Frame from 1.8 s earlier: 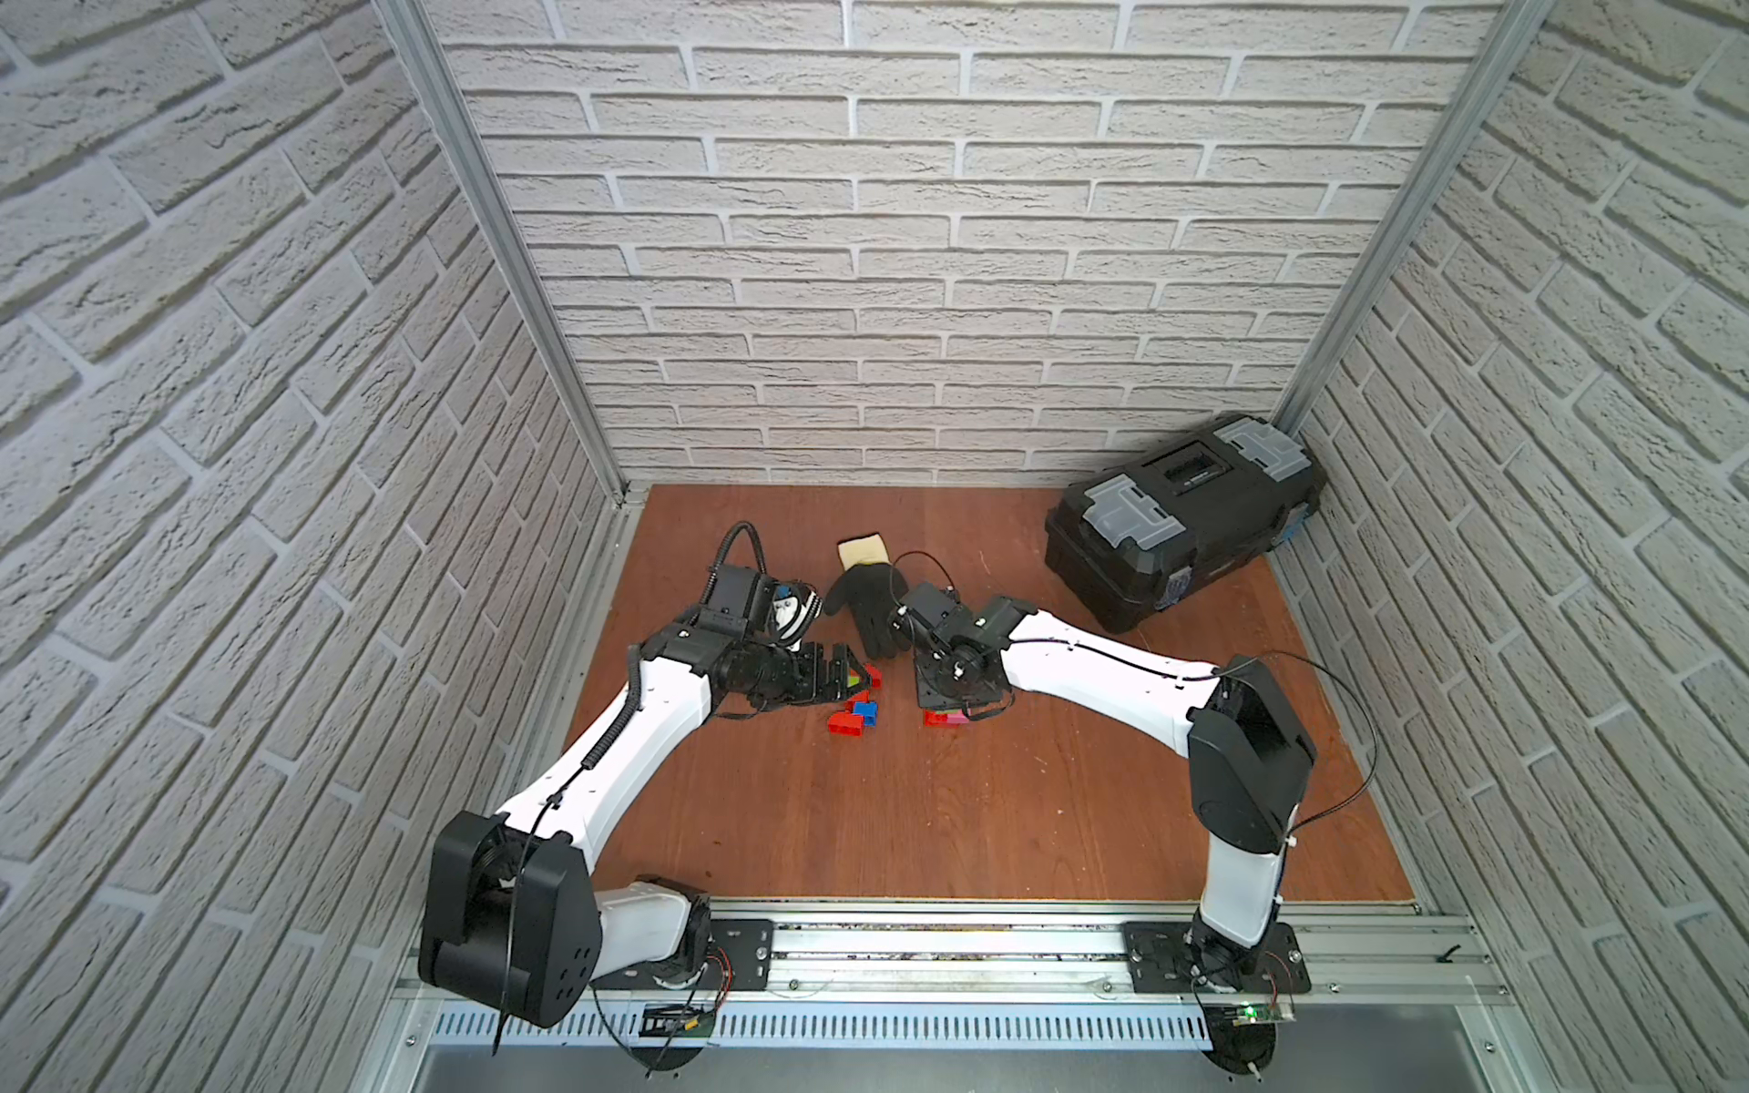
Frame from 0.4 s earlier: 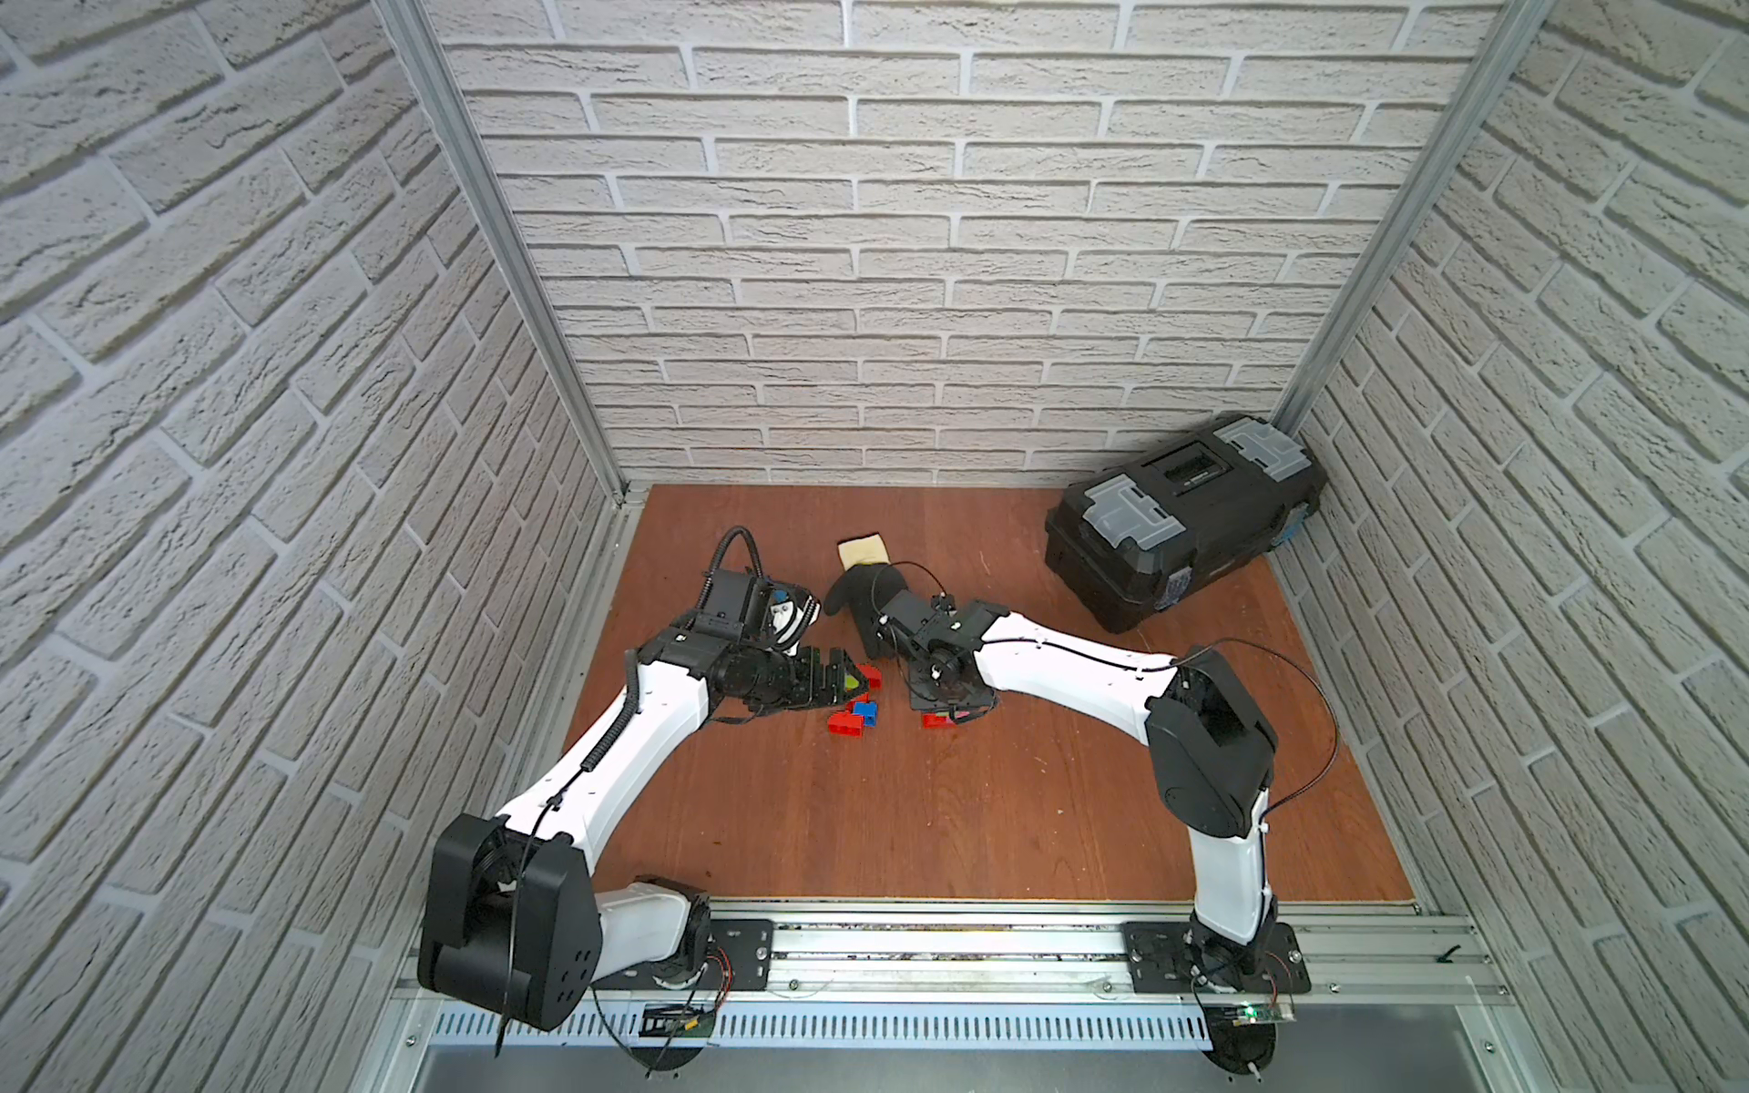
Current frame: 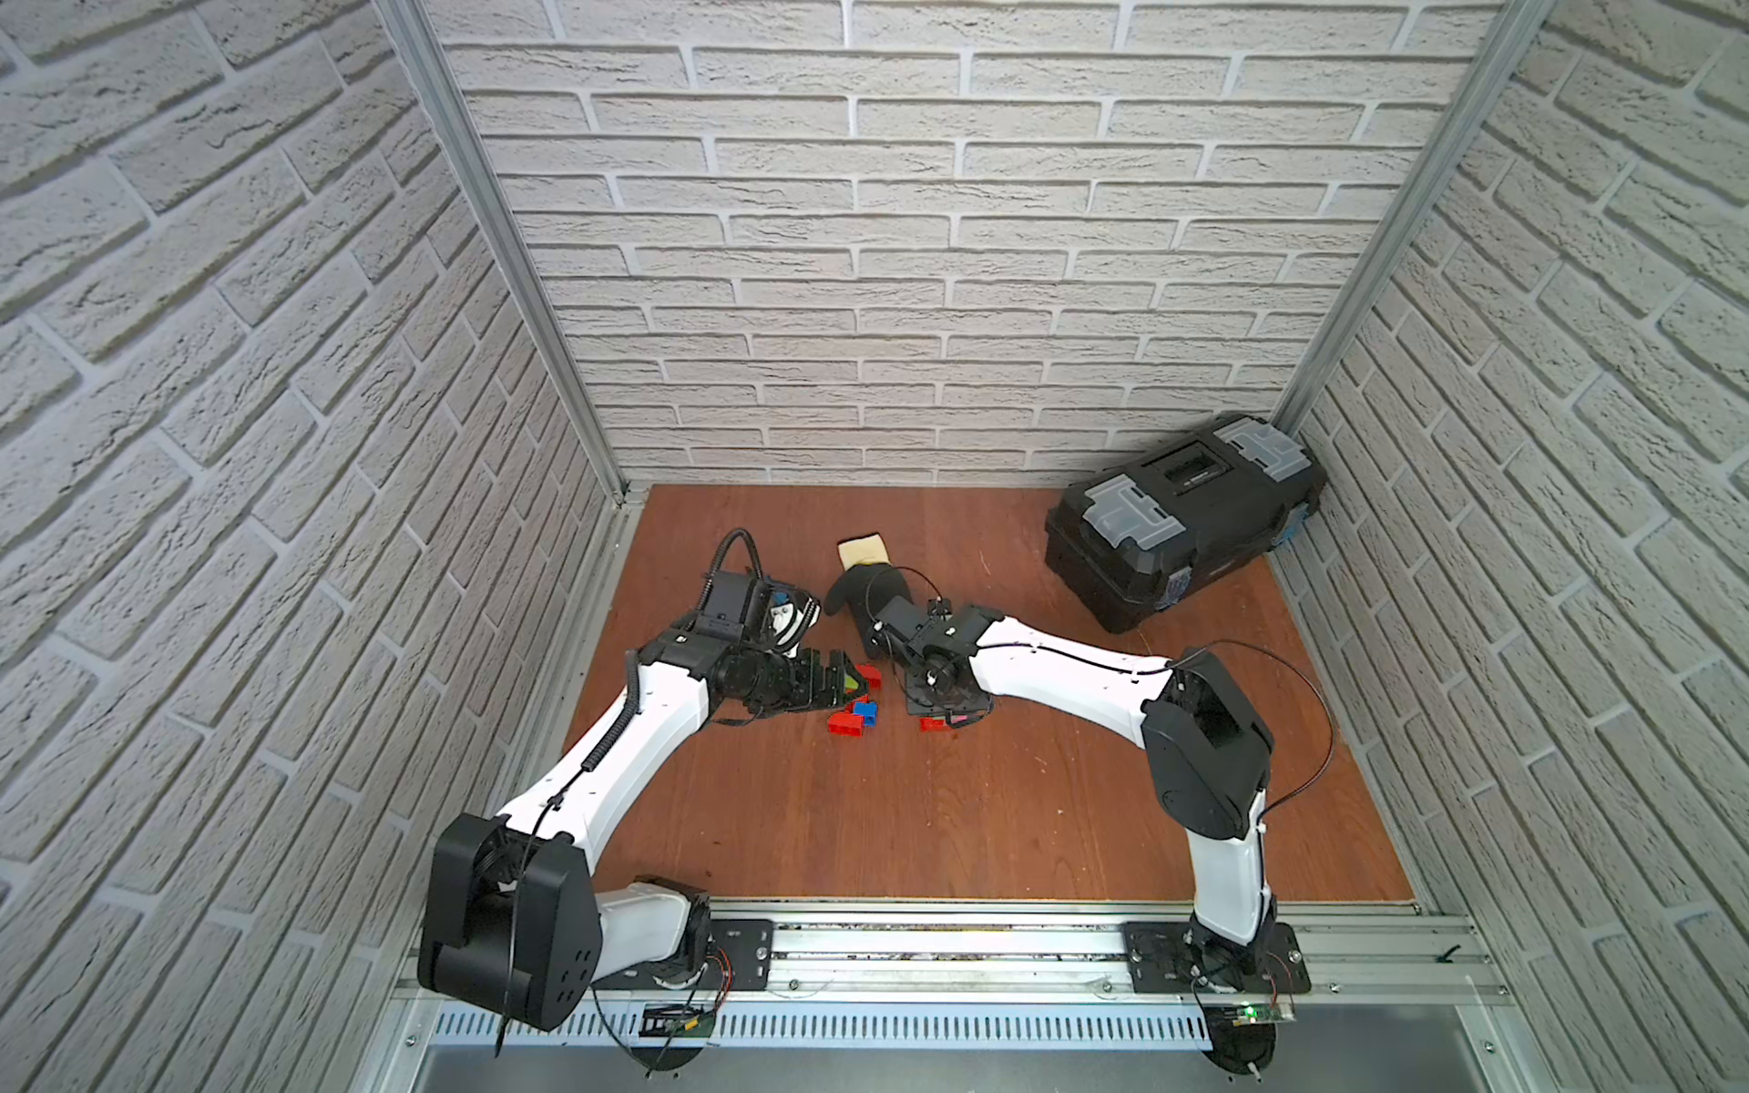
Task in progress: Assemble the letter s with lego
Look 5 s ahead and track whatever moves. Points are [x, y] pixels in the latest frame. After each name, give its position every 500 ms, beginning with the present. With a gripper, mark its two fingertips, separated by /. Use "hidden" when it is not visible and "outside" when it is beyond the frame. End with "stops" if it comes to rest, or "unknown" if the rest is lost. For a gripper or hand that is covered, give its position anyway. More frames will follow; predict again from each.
robot's left gripper: [810, 697]/[864, 688] [809, 699]/[864, 690] [810, 699]/[864, 690] [833, 693]/[887, 687] [881, 677]/[937, 678] [887, 668]/[943, 670] [886, 671]/[942, 672] [885, 671]/[941, 671] [868, 674]/[924, 672] [851, 685]/[906, 682] [845, 693]/[900, 688]
robot's right gripper: [933, 698]/[955, 697] [934, 699]/[955, 697] [924, 690]/[959, 687] [1005, 666]/[1051, 665] [1070, 674]/[1119, 677] [1070, 677]/[1107, 679] [1075, 680]/[1103, 681] [1076, 680]/[1097, 681] [1052, 728]/[1075, 729] [980, 772]/[1003, 772] [947, 775]/[970, 775]

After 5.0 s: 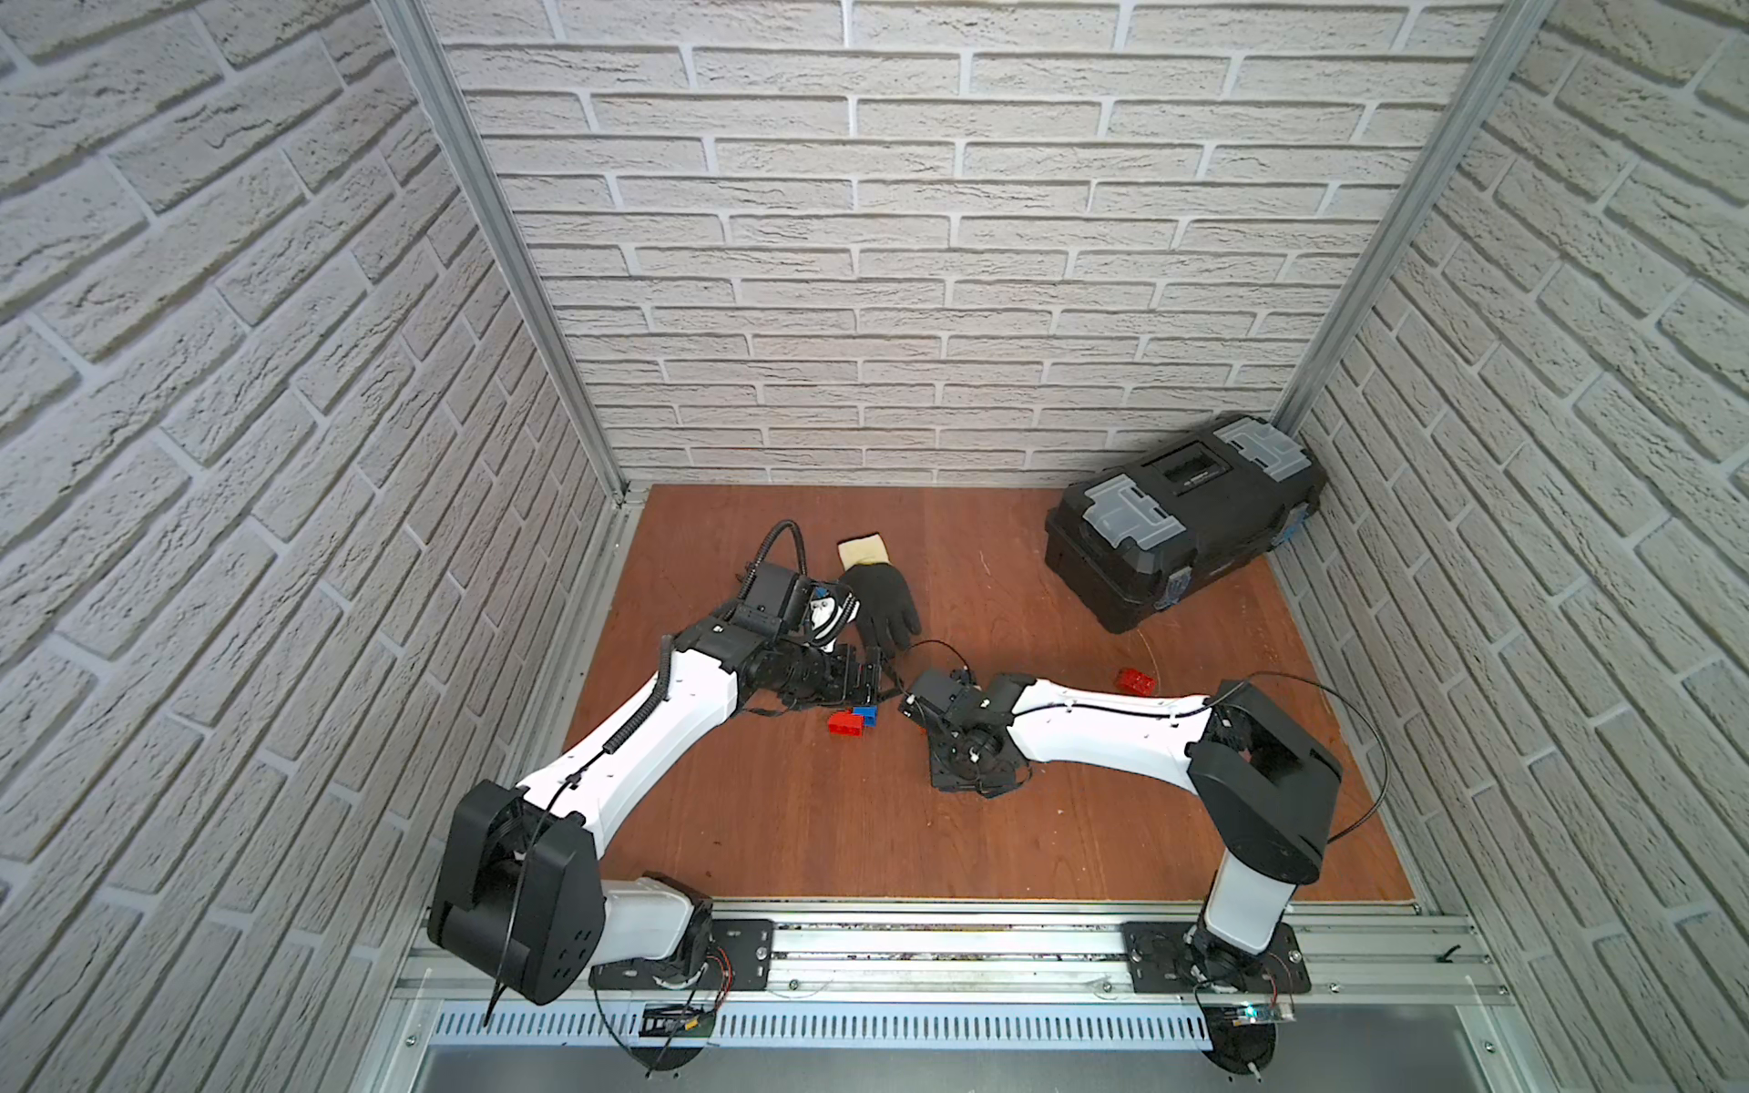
robot's left gripper: [845, 693]/[900, 688] [845, 695]/[899, 691] [861, 697]/[917, 698] [883, 694]/[939, 696] [885, 690]/[941, 693] [881, 690]/[936, 693] [880, 690]/[935, 693] [878, 691]/[934, 694] [875, 689]/[930, 690] stops
robot's right gripper: [947, 775]/[970, 775] [938, 774]/[979, 774] [1009, 714]/[1056, 709] [1082, 699]/[1127, 678] [1120, 685]/[1158, 657] [1126, 702]/[1154, 671] [1125, 689]/[1145, 666] [1127, 688]/[1140, 674] [1123, 680]/[1138, 668] [1091, 682]/[1111, 677] [1064, 699]/[1087, 700]

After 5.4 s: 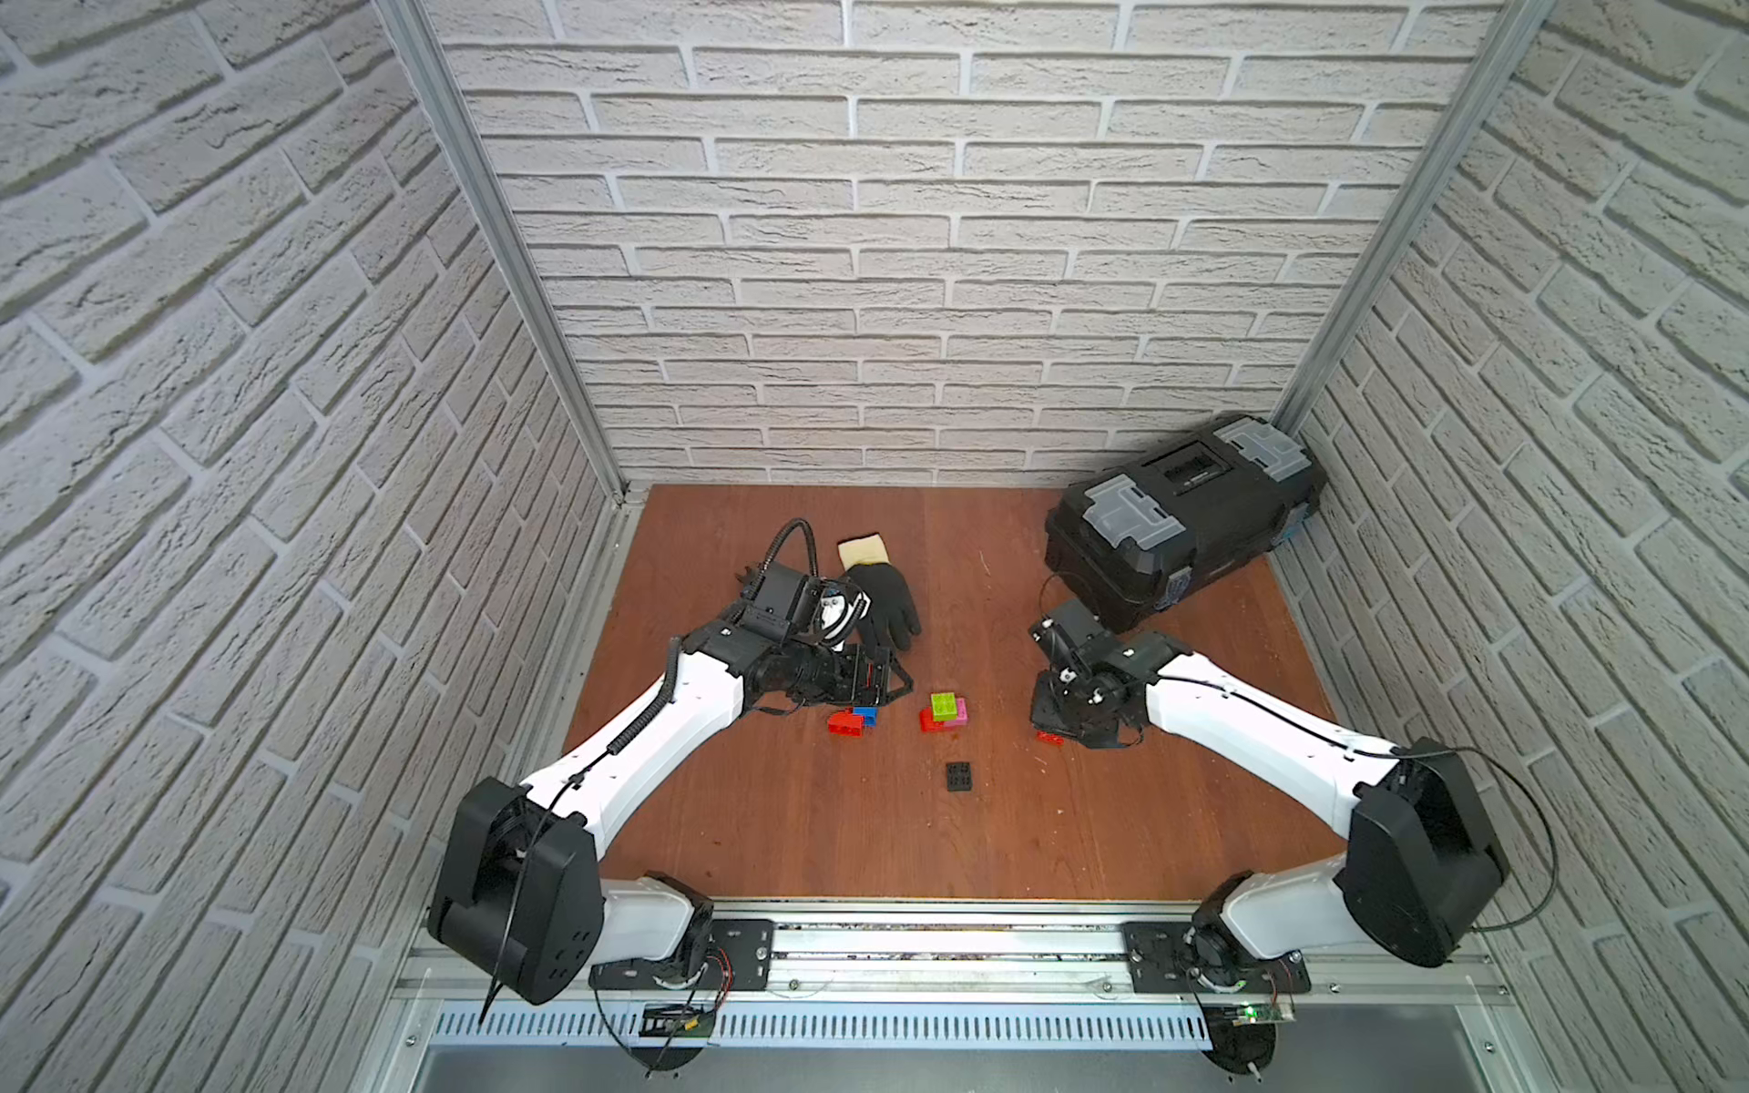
red lego brick: [1052, 732] [1033, 779] hidden hidden hidden hidden [1025, 773] [1025, 773] [1025, 773] hidden [984, 754]
robot's right gripper: [1041, 718]/[1063, 725] [1028, 766]/[1049, 778] [1013, 766]/[1046, 788] [1001, 771]/[1032, 795] [998, 765]/[1033, 788] [1015, 725]/[1057, 715] [1038, 755]/[1055, 714] [1056, 787]/[1051, 737] [1031, 791]/[1021, 748] [1022, 785]/[1015, 762] [992, 765]/[987, 742]

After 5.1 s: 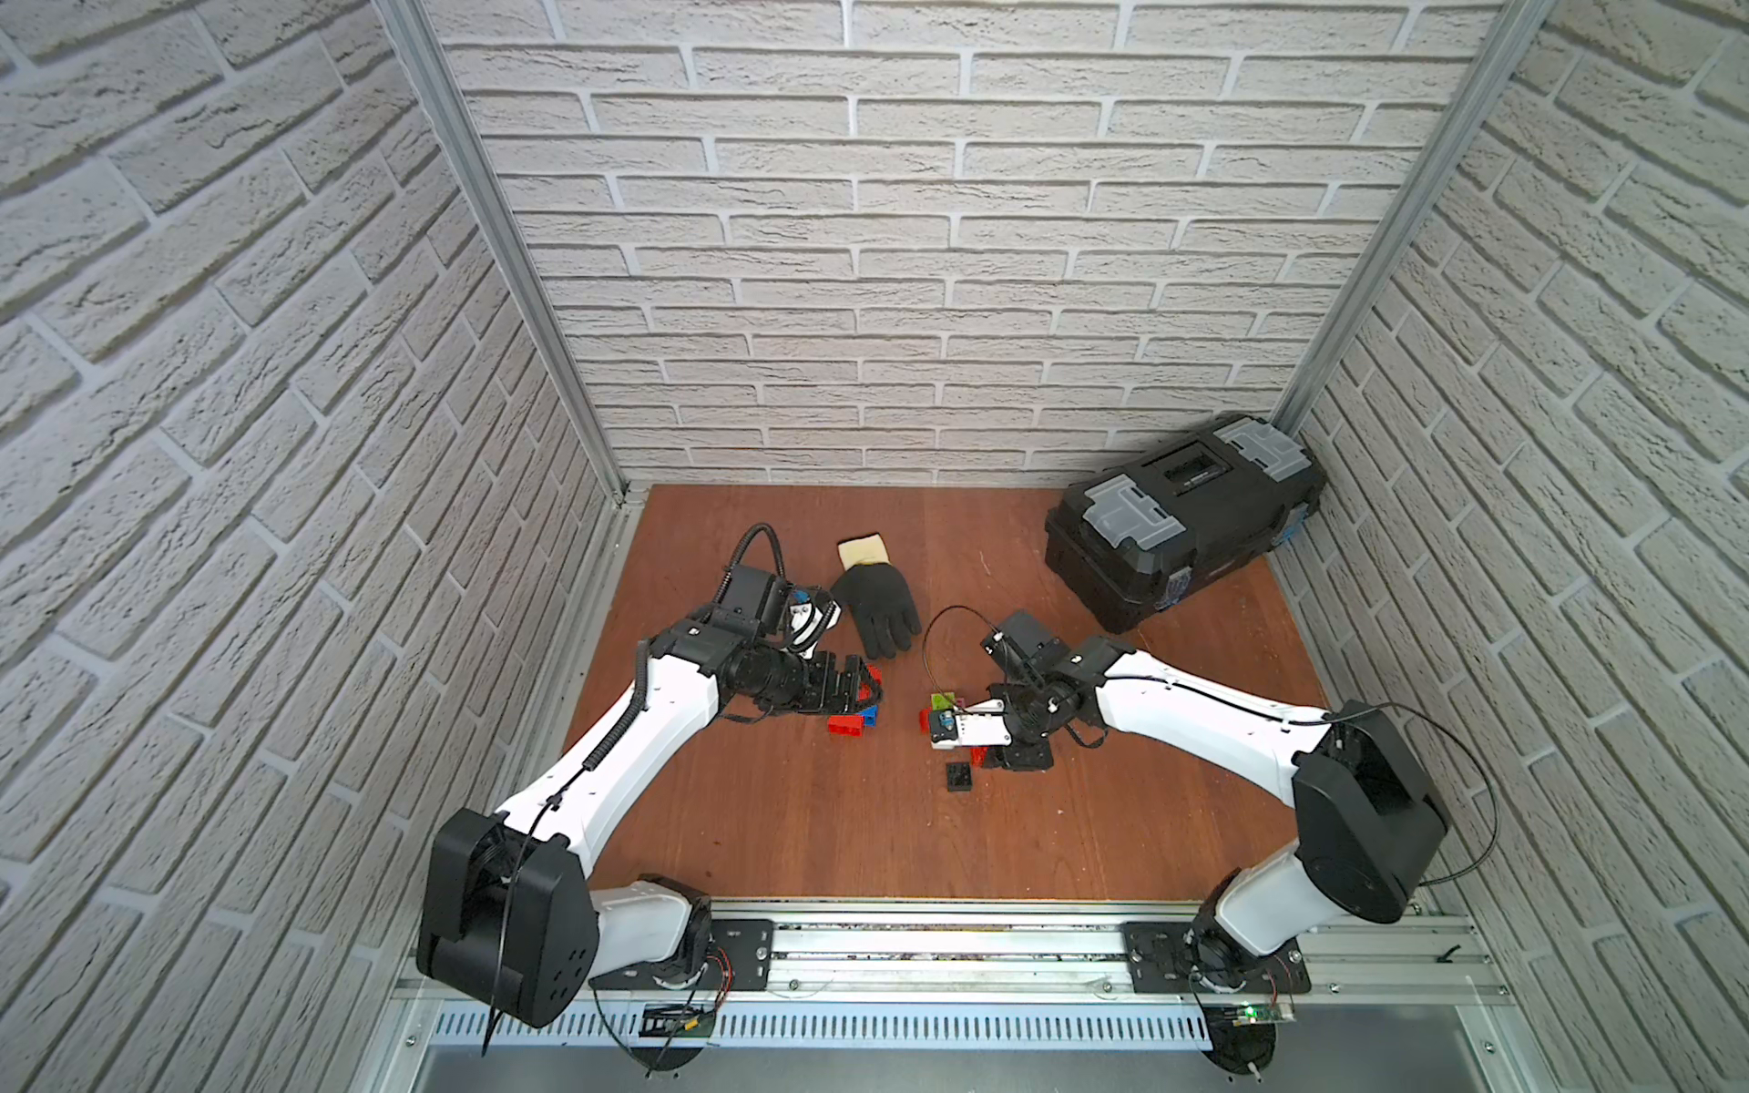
robot's left gripper: [823, 699]/[878, 696] [818, 697]/[873, 695] [818, 697]/[873, 695] [817, 697]/[872, 694] [816, 698]/[872, 696] [816, 698]/[872, 696] [816, 698]/[872, 696] [817, 698]/[873, 697] [875, 701]/[921, 733] [926, 724]/[956, 772] [943, 748]/[960, 794]
robot's right gripper: [986, 765]/[982, 742] [977, 785]/[973, 763] [973, 782]/[971, 760] [974, 782]/[971, 759] [976, 783]/[974, 760] [976, 784]/[973, 761] [975, 784]/[972, 759] [979, 778]/[977, 732] [1005, 764]/[1023, 721] [1015, 736]/[1052, 709] [1023, 747]/[1058, 740]

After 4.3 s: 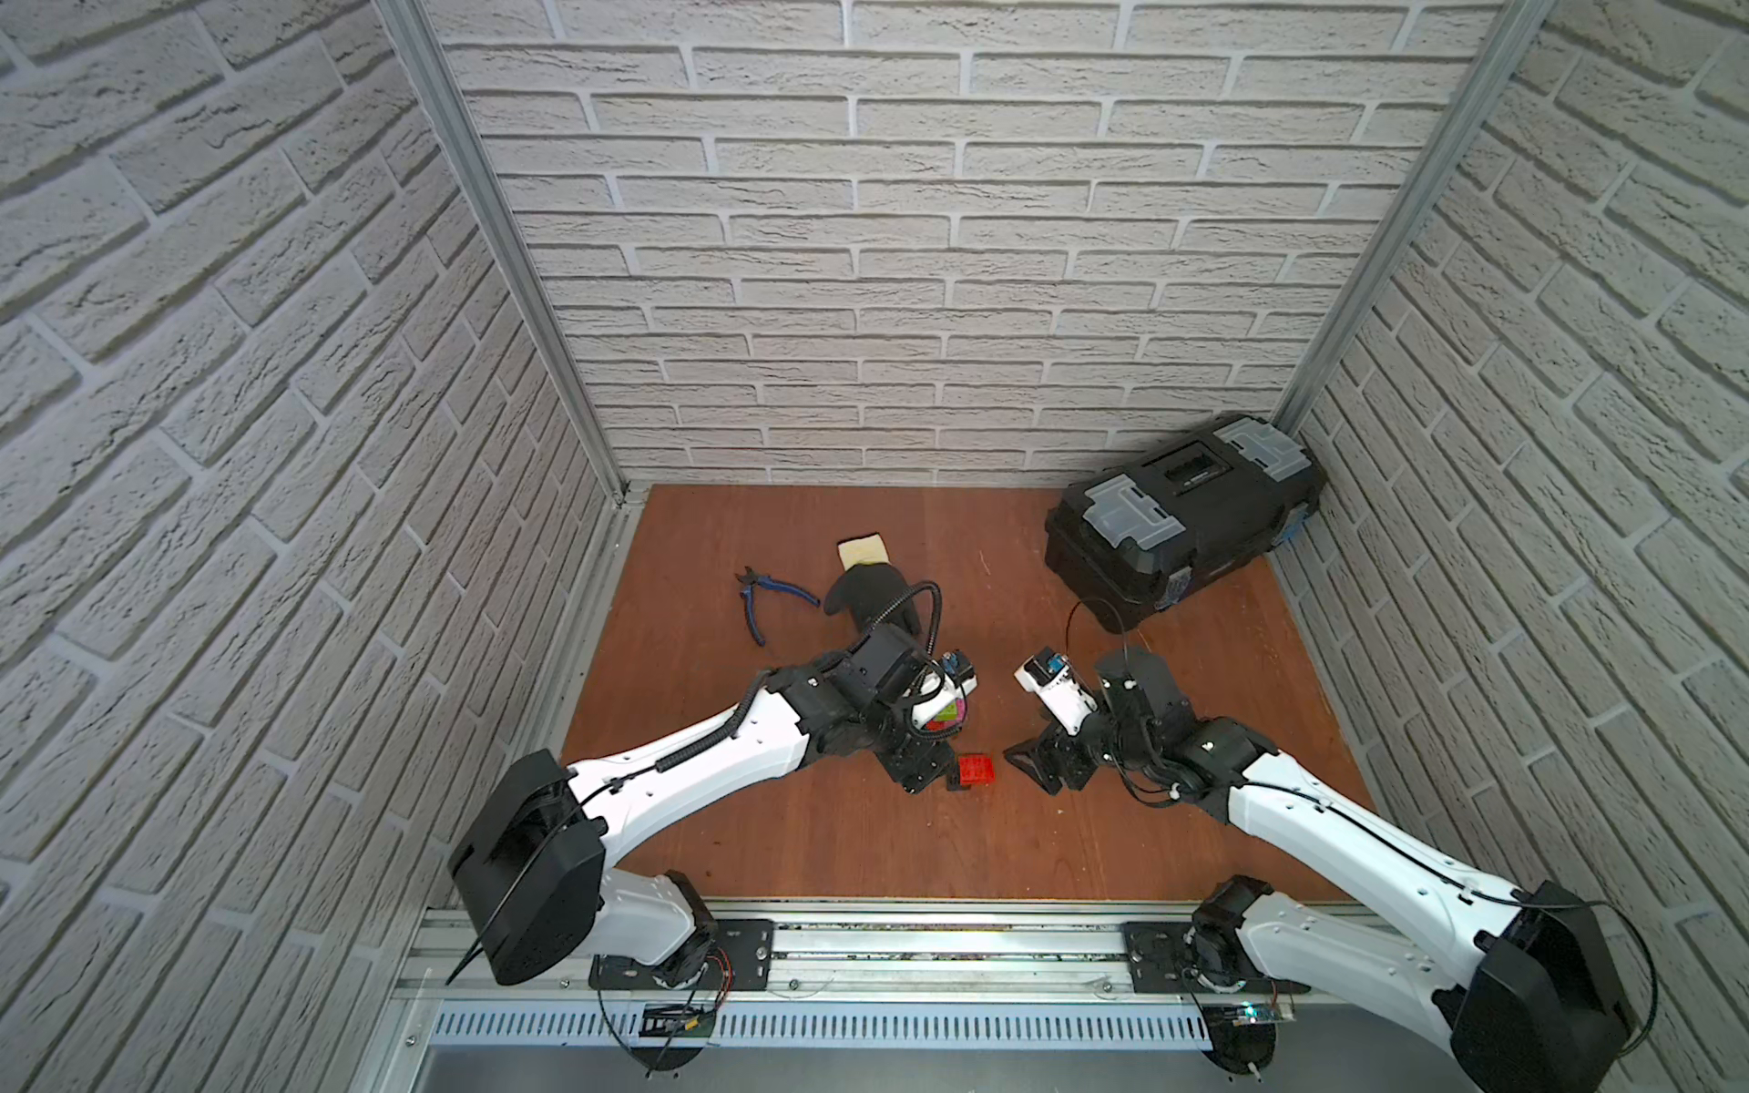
red lego brick: [976, 771] [976, 771] [981, 768] [984, 765] [984, 765] [966, 727] [950, 695] stops
robot's left gripper: [916, 719]/[951, 765] [939, 743]/[959, 791] [953, 744]/[967, 785] [956, 758]/[965, 787] [956, 762]/[963, 785] [946, 743]/[952, 768] [924, 694]/[930, 717] stops
robot's right gripper: [1007, 753]/[1041, 715] [1024, 738]/[1060, 729] [1024, 753]/[1058, 749] [1024, 752]/[1058, 747] [1024, 752]/[1057, 748] [1009, 733]/[1036, 740] [984, 717]/[1007, 731] [957, 707]/[975, 722] stops

